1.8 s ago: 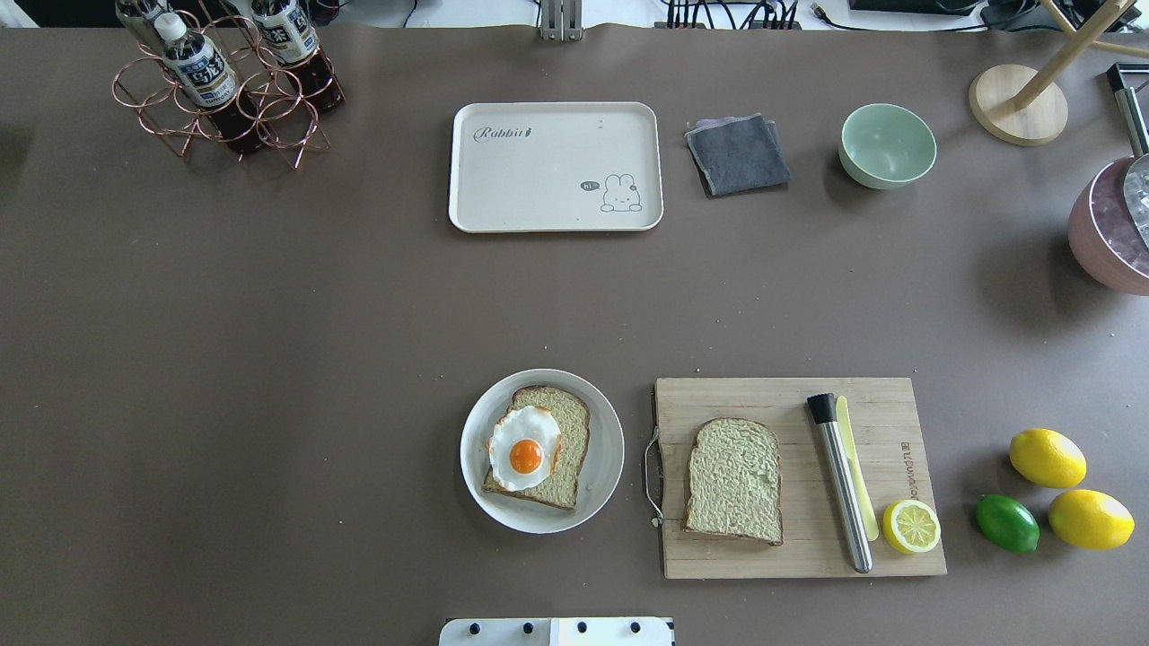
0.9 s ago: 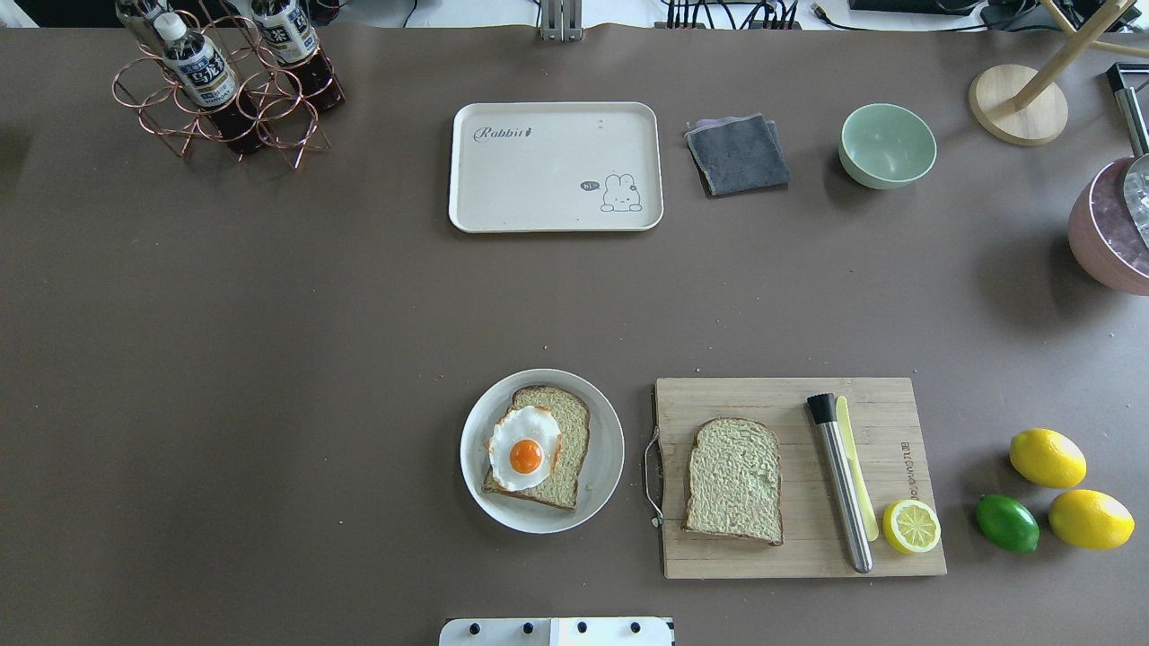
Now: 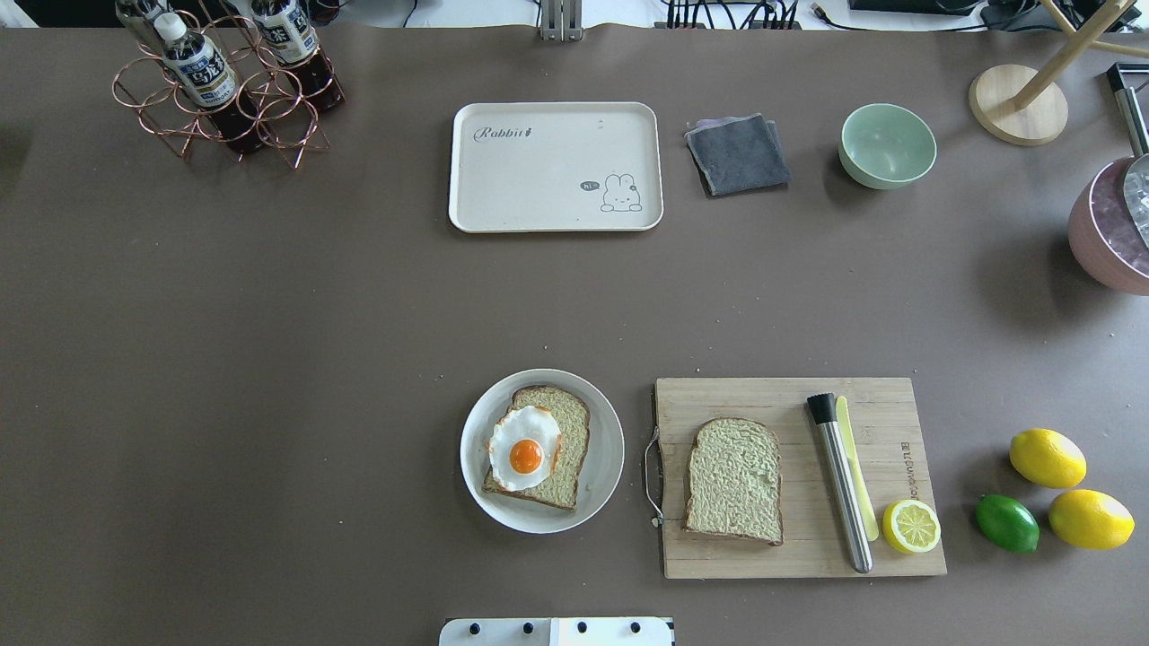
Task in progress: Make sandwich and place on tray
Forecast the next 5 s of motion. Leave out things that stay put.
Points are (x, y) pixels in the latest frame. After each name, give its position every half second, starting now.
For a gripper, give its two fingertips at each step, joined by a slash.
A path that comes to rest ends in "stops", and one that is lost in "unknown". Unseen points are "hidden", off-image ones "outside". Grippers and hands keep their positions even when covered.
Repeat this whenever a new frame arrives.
robot's left gripper: outside outside outside outside outside outside outside outside outside outside (73, 243)/(137, 237)
robot's right gripper: outside outside outside outside outside outside outside outside outside (1138, 229)/outside (995, 272)/(1056, 275)

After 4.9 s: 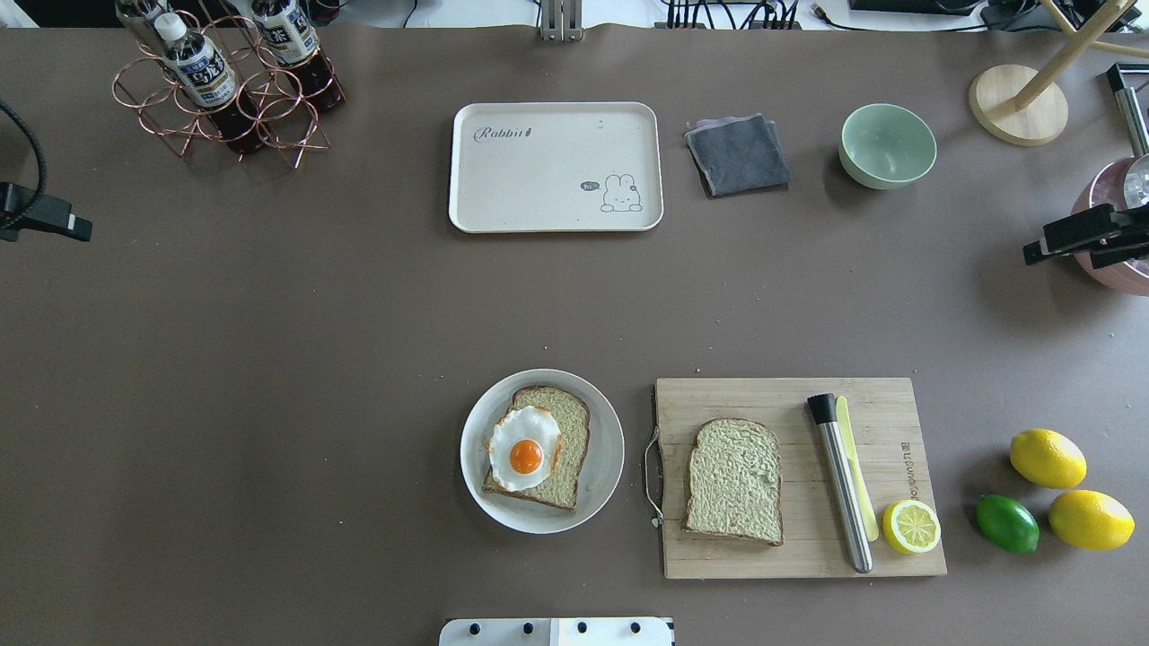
plain bread slice: (734, 481) (734, 481) (734, 481) (734, 481) (734, 481) (736, 481) (732, 479) (716, 462) (679, 442) (600, 433) (540, 437)
robot's left gripper: (57, 241)/(122, 237) (123, 252)/(186, 241) (148, 261)/(212, 252) (151, 262)/(216, 253) (153, 261)/(218, 253) (155, 260)/(219, 252) (155, 260)/(220, 252) (159, 260)/(222, 252) stops
robot's right gripper: (1015, 263)/(1077, 266) (890, 335)/(952, 336) (775, 422)/(840, 423) (721, 467)/(787, 466) (722, 470)/(787, 469) (732, 471)/(779, 470) (741, 470)/(767, 470) (750, 456)/(754, 456) (740, 435)/(744, 436) (639, 419)/(643, 419) (575, 426)/(579, 426)

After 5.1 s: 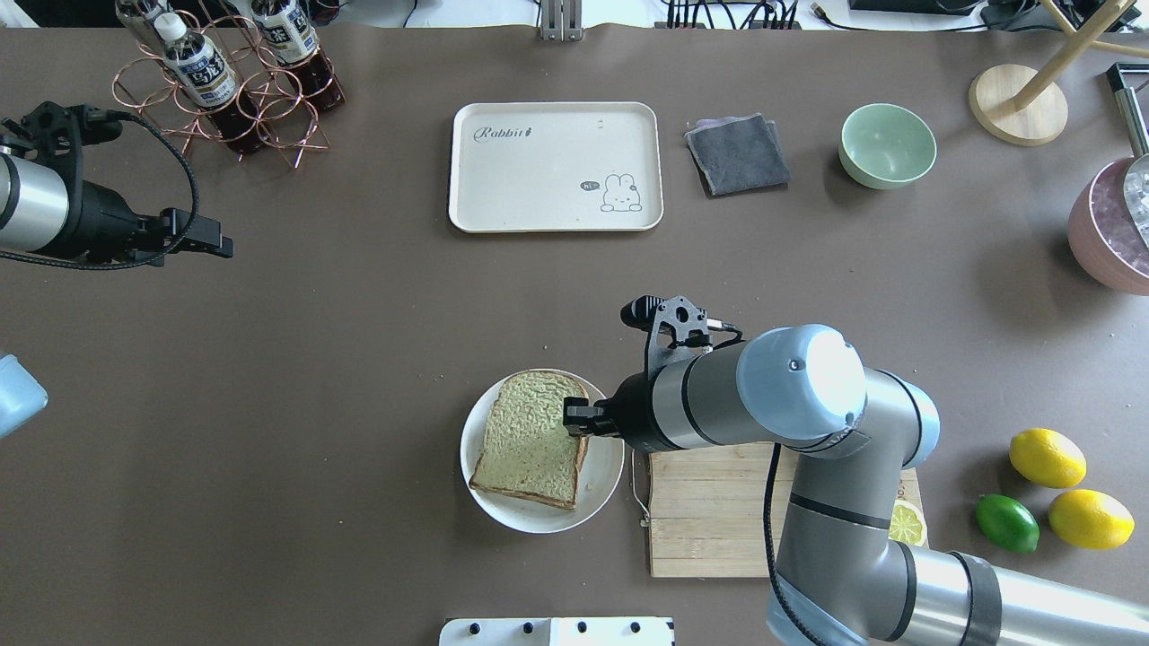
plain bread slice: (531, 438) (534, 436) (530, 436) (533, 434) (533, 434) (533, 434) (533, 434) (533, 434) (533, 434) (543, 422) (558, 394)
round white plate: (542, 450) (542, 450) (542, 450) (542, 450) (542, 450) (542, 450) (542, 450) (542, 450) (542, 450) (548, 442) (561, 417)
bread slice: (539, 447) (539, 447) (539, 447) (539, 447) (539, 447) (539, 447) (539, 447) (539, 447) (539, 447) (545, 436) (560, 412)
fried egg: hidden hidden hidden hidden hidden hidden hidden hidden hidden (535, 438) (548, 417)
robot's left gripper: (166, 257)/(230, 249) (167, 257)/(230, 249) (169, 256)/(232, 248) (228, 268)/(290, 258) (335, 324)/(396, 309) (389, 384)/(449, 370) (428, 428)/(467, 420) (444, 439)/(473, 433) (457, 444)/(479, 440) (472, 442)/(474, 441) (483, 423)/(485, 422)
robot's right gripper: (571, 425)/(575, 426) (576, 422)/(580, 423) (556, 420)/(584, 423) (547, 384)/(613, 396) (615, 327)/(680, 347) (661, 290)/(724, 313) (700, 277)/(762, 300) (708, 280)/(770, 301) stops

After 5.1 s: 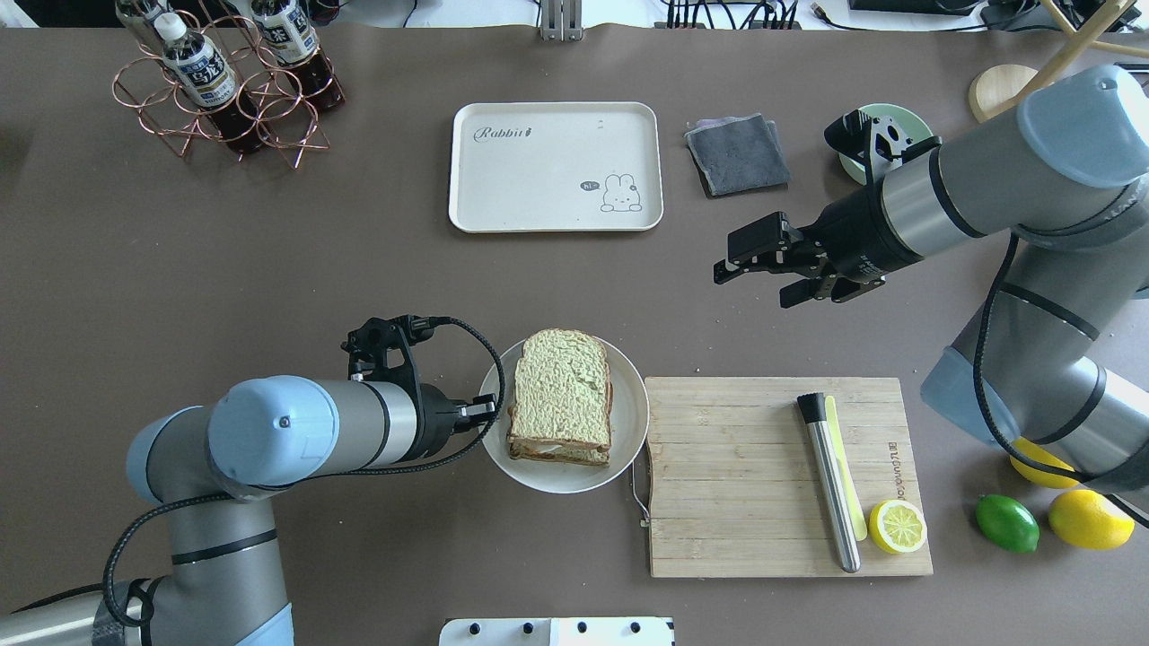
plain bread slice: (560, 389) (550, 296) (542, 234) (550, 177) (540, 124) (550, 139) (555, 151) stops
round white plate: (564, 413) (554, 321) (547, 258) (557, 200) (544, 142) (555, 155) (558, 167) stops
bread slice: (562, 407) (553, 317) (547, 256) (557, 198) (546, 145) (555, 159) (558, 169) stops
fried egg: (551, 413) (544, 321) (538, 259) (548, 202) (539, 147) (548, 161) (551, 172) stops
robot's left gripper: (482, 414)/(484, 414) (473, 339)/(475, 338) (469, 283)/(471, 281) (486, 233)/(488, 232) (481, 178)/(483, 176) (493, 190)/(495, 189) (491, 207)/(505, 197) (470, 189)/(499, 166) (433, 179)/(480, 143) (319, 168)/(382, 137) (203, 144)/(277, 123)
robot's right gripper: (716, 278)/(777, 299) (738, 277)/(797, 298) (765, 244)/(823, 268) (776, 217)/(834, 242) (776, 209)/(833, 235) (773, 199)/(830, 225) (771, 197)/(829, 222) (770, 196)/(828, 221) (774, 191)/(831, 217) (798, 167)/(855, 195) (890, 140)/(956, 157)

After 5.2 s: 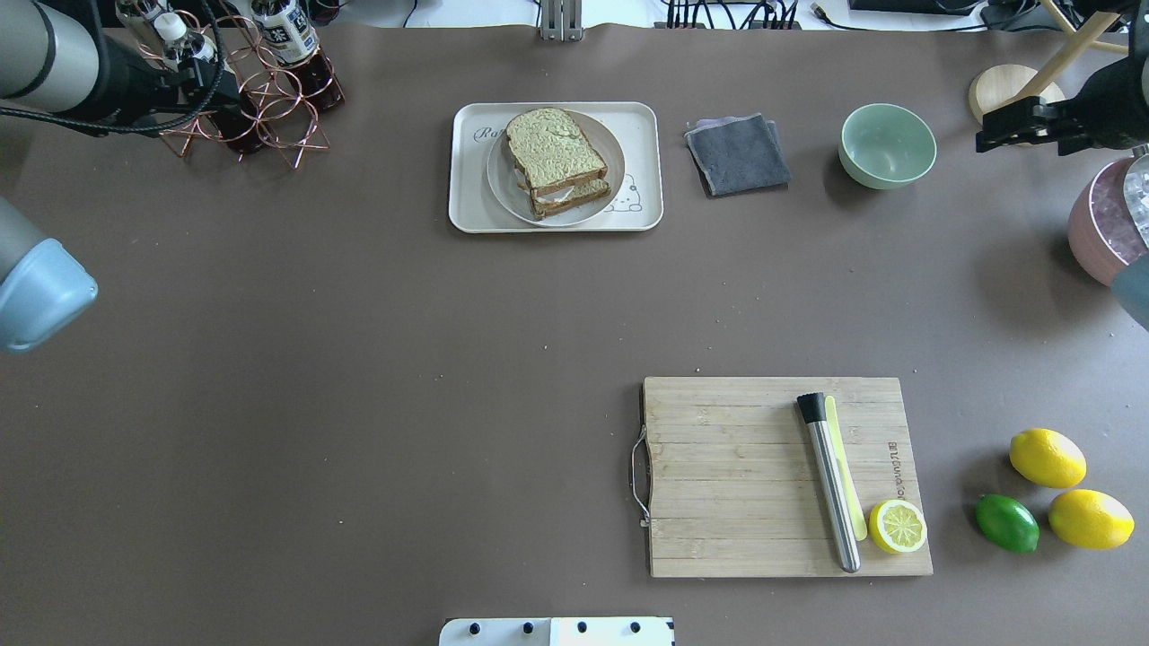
robot's left gripper: (155, 128)/(232, 111) outside/(52, 92) outside outside outside outside outside outside outside outside outside
robot's right gripper: (952, 140)/(1026, 147) (1137, 160)/outside outside outside outside outside outside outside outside outside outside

